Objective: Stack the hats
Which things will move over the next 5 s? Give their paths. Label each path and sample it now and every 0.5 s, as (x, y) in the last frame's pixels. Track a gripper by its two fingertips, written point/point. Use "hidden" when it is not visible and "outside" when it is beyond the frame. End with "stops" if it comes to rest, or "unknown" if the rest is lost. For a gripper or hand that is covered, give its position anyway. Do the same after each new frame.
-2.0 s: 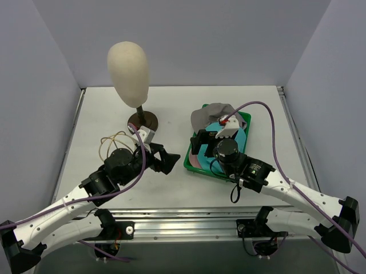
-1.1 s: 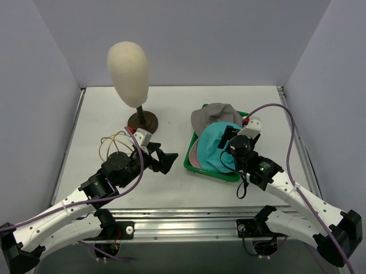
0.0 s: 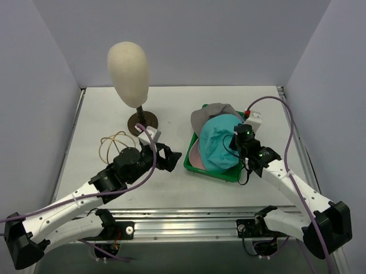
teal bucket hat: (221, 143) (220, 131) (212, 135) (205, 137) (175, 137) (132, 137) (114, 140) (116, 141) (115, 147) (115, 151) (115, 151)
robot's left gripper: (165, 144)/(181, 152) (178, 135)/(192, 144) (193, 135)/(206, 145) (194, 140)/(194, 140) (161, 140)/(161, 140) (118, 147)/(118, 147) (102, 150)/(102, 150) (100, 146)/(100, 146) (92, 152)/(100, 148) (91, 148)/(101, 142) (101, 141)/(107, 138)
robot's right gripper: (234, 138)/(236, 139) (231, 125)/(232, 125) (223, 129)/(224, 129) (215, 132)/(217, 131) (191, 133)/(192, 132) (143, 127)/(145, 127) (121, 125)/(122, 124) (120, 122)/(122, 121) (118, 121)/(124, 118) (119, 122)/(127, 118) (138, 145)/(146, 141)

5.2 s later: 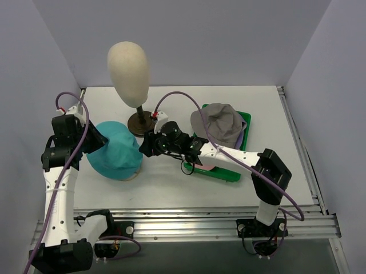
teal bucket hat: (115, 151) (115, 151) (115, 151) (115, 151) (116, 152) (120, 153) (125, 150) (126, 148) (127, 145) stops
robot's left gripper: (103, 141)/(106, 139) (97, 142)/(102, 140) (99, 136)/(107, 132) (102, 138)/(110, 134) (99, 137)/(107, 134) (84, 139)/(94, 133) (89, 138)/(100, 132) (98, 137)/(108, 132) (102, 134)/(112, 129) (101, 128)/(112, 123) (105, 127)/(117, 122)
robot's right gripper: (140, 149)/(147, 146) (136, 157)/(143, 153) (134, 159)/(141, 153) (133, 159)/(141, 152) (134, 154)/(136, 152) (127, 141)/(129, 140) (125, 141)/(126, 139) (124, 140)/(131, 135) (129, 141)/(139, 134) (132, 127)/(142, 121) (133, 131)/(142, 126)

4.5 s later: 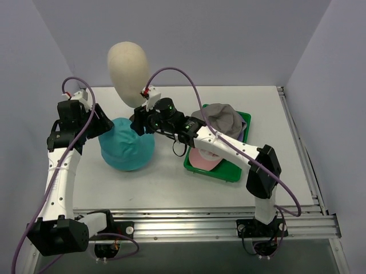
grey bucket hat: (217, 127) (217, 127) (217, 127) (217, 127) (217, 127) (216, 127) (210, 129) (203, 132) (194, 138) (190, 144) (189, 145)
robot's left gripper: (102, 128)/(113, 123) (105, 127)/(117, 122) (100, 126)/(117, 120) (126, 129)/(146, 130) (147, 139)/(166, 143) (148, 141)/(167, 145) (153, 139)/(169, 143) (157, 136)/(173, 139) (166, 127)/(181, 132) (169, 126)/(184, 133) (178, 132)/(178, 132)
robot's right gripper: (131, 126)/(142, 121) (133, 131)/(142, 126) (140, 128)/(150, 124) (192, 105)/(204, 105) (224, 109)/(236, 111) (226, 120)/(232, 121) (223, 115)/(225, 115) (211, 118)/(213, 117) (201, 121)/(202, 120) (195, 128)/(197, 127) (195, 130)/(197, 129)

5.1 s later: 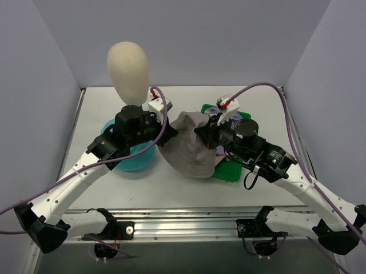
grey bucket hat: (188, 145) (151, 134) (134, 135) (125, 137) (125, 138) stops
robot's left gripper: (177, 132)/(177, 132) (140, 128)/(140, 128) (115, 129)/(115, 129) (103, 134)/(107, 133) (85, 142)/(98, 133) (90, 147)/(96, 137) (92, 134)/(92, 133) (93, 137)/(93, 137) (92, 142)/(92, 142) (95, 146)/(95, 146) (96, 147)/(96, 147)
robot's right gripper: (195, 130)/(196, 129) (169, 121)/(171, 120) (142, 119)/(143, 118) (130, 123)/(132, 122) (128, 128)/(133, 123) (138, 129)/(143, 125) (159, 127)/(164, 124) (160, 131)/(165, 128) (158, 132)/(165, 131) (153, 142)/(159, 144) (149, 148)/(155, 150)

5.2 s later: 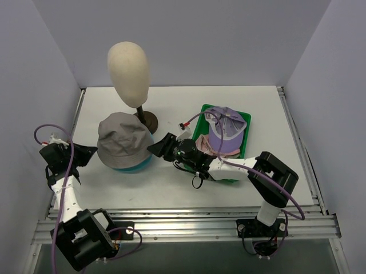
robot's left gripper: (96, 147)/(96, 147) (96, 148)/(96, 148) (98, 152)/(98, 152) (99, 155)/(99, 155) (100, 154)/(100, 154) (85, 153)/(92, 140) (91, 133)/(105, 122) (142, 133)/(160, 135) (163, 142)/(181, 151) (162, 147)/(178, 157) (159, 143)/(176, 153)
robot's right gripper: (148, 148)/(155, 150) (147, 148)/(154, 151) (150, 149)/(151, 150) (153, 149)/(154, 150) (153, 148)/(154, 149) (160, 147)/(164, 147) (182, 122)/(189, 123) (219, 116)/(226, 117) (210, 129)/(218, 130) (204, 133)/(212, 133) (212, 134)/(215, 134)

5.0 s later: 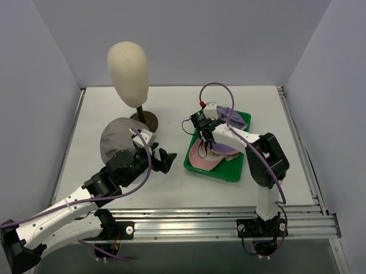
purple baseball cap: (226, 129) (222, 116) (211, 110) (196, 113) (180, 106) (184, 116) (183, 115) (173, 102) (151, 76) (134, 51) (133, 41)
robot's left gripper: (159, 143)/(176, 153) (160, 142)/(176, 152) (171, 134)/(187, 146) (166, 116)/(184, 127) (157, 109)/(175, 121) (174, 118)/(183, 127) (180, 123)/(180, 123) (173, 114)/(173, 114) (144, 77)/(144, 77) (133, 53)/(133, 53) (114, 34)/(137, 43)
robot's right gripper: (213, 134)/(215, 134) (218, 115)/(220, 116) (215, 121)/(217, 121) (208, 120)/(209, 119) (199, 111)/(200, 110) (195, 120)/(196, 119) (194, 122)/(198, 116) (185, 120)/(188, 118) (158, 85)/(159, 85) (143, 64)/(144, 64) (140, 52)/(140, 52)

